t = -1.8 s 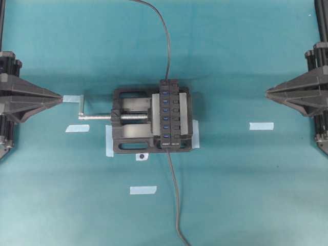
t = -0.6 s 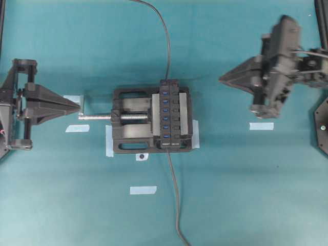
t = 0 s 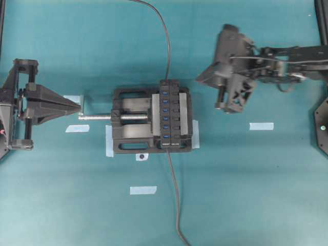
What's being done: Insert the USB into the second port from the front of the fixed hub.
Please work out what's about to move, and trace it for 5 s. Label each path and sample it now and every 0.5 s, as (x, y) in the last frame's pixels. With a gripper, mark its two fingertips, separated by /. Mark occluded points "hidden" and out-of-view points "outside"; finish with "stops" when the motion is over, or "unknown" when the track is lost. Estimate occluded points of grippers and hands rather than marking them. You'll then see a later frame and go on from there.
black USB plug with cable: (165, 83) (165, 83) (165, 83) (165, 83) (165, 83) (165, 83) (164, 83) (163, 81) (158, 87) (157, 99) (159, 109)
robot's right gripper: (201, 79)/(201, 79) (181, 77)/(181, 77) (179, 76)/(179, 74) (173, 92)/(179, 62) (166, 93)/(171, 64) (165, 92)/(170, 67) (166, 84)/(166, 82) (166, 84)/(166, 81) (160, 84)/(160, 82) (162, 93)/(163, 91) (161, 108)/(161, 106)

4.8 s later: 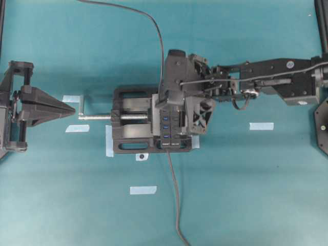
black USB plug with cable: (158, 106) (160, 113) (162, 120) (164, 125) stops
robot's right gripper: (161, 103)/(161, 102) (163, 113)/(163, 112) (169, 121)/(169, 120) (167, 122)/(167, 121) (169, 123)/(169, 122) (168, 124)/(168, 122) (168, 124)/(168, 123) (171, 124)/(171, 123) (172, 124)/(172, 122) (173, 123)/(173, 122) (175, 122)/(175, 121)

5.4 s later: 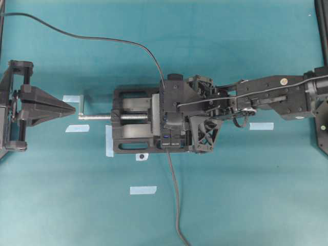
robot's right gripper: (175, 122)/(176, 121) (173, 123)/(173, 122) (173, 125)/(173, 124) (176, 127)/(176, 126) (173, 126)/(173, 124) (170, 138)/(172, 108) (170, 138)/(172, 108) (176, 136)/(177, 106) stops

